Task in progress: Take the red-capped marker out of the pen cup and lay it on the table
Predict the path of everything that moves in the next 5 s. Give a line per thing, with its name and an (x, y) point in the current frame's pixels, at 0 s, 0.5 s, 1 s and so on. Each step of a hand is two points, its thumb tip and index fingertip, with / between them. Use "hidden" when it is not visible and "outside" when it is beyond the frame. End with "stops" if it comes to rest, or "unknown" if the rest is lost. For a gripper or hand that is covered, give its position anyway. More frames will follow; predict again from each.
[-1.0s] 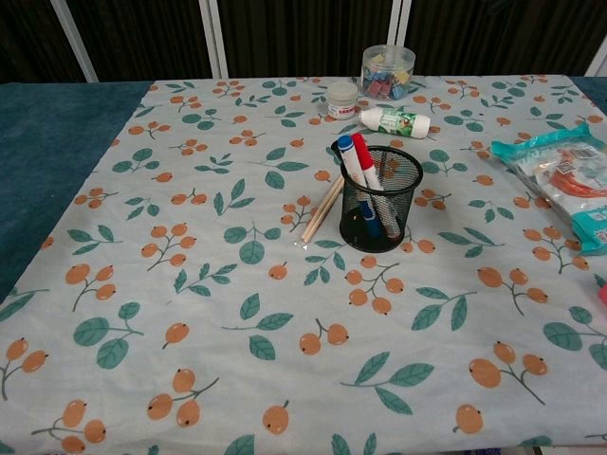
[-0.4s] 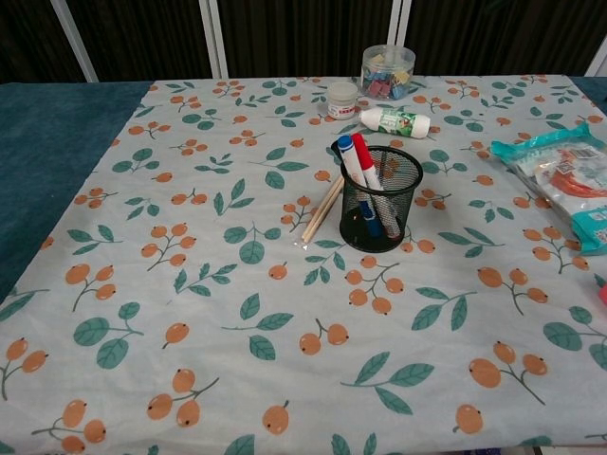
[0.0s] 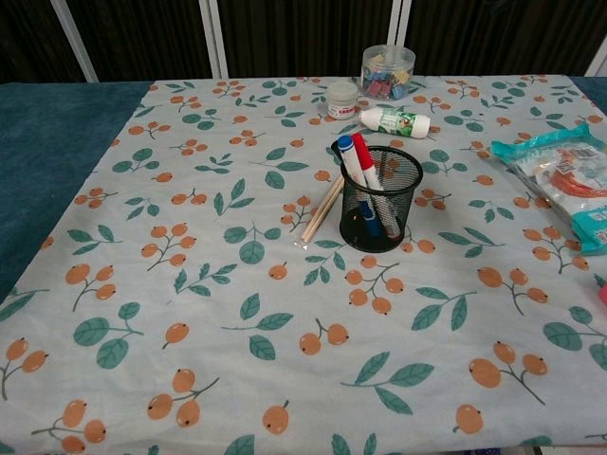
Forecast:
red-capped marker: (376, 186) (376, 186) (376, 186) (376, 186) (376, 186) (378, 182) (380, 161) (458, 72) (532, 140) (493, 196) (447, 220)
black five-fingered robot hand: outside (467, 40)/(455, 14) (414, 107)/(390, 76) (384, 146)/(365, 120) (367, 156)/(355, 138) (367, 149)/(359, 133) (377, 120)/(368, 105) outside (556, 115)/(540, 103) (504, 142)/(488, 120) (477, 112)/(457, 44)

